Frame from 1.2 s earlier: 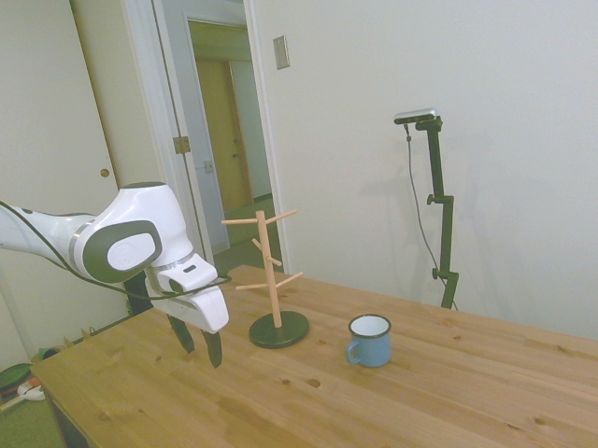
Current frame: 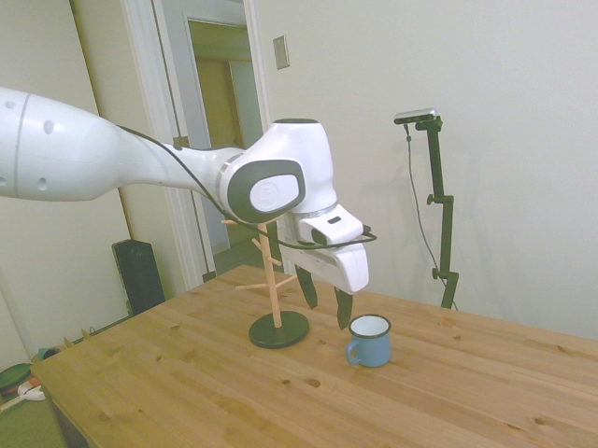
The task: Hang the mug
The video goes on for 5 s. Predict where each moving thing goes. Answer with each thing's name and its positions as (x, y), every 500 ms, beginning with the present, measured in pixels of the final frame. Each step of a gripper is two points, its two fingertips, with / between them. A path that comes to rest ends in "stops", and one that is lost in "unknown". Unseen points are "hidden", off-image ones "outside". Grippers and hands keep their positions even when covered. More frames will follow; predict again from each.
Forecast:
blue enamel mug: (369, 341) (369, 341) (369, 341) (369, 341) (369, 341) (369, 341) (369, 341) (369, 341) (368, 340) (364, 336) (355, 329)
gripper: (342, 323)/(314, 305) (387, 337)/(358, 316) (403, 339)/(373, 320) (401, 342)/(371, 323) (397, 341)/(368, 324) (396, 344)/(367, 328) (395, 349)/(367, 333) (394, 349)/(367, 334) (387, 343)/(373, 335) (381, 339)/(377, 337) (370, 333)/(370, 332)

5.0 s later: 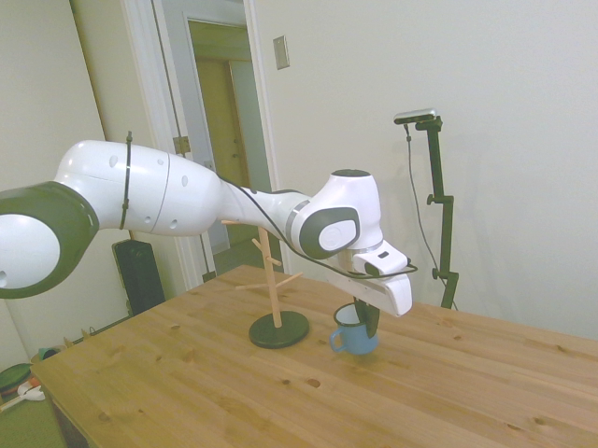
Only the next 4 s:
blue enamel mug: (355, 329) (350, 326) (343, 299) (325, 276) (312, 264) (301, 254) (296, 252) (289, 261) (264, 284)
gripper: (370, 333)/(370, 332) (364, 333)/(364, 333) (359, 302)/(359, 302) (341, 278)/(341, 278) (319, 259)/(319, 259) (311, 248)/(311, 248) (309, 252)/(309, 252) (309, 257)/(309, 257) (313, 257)/(309, 255)

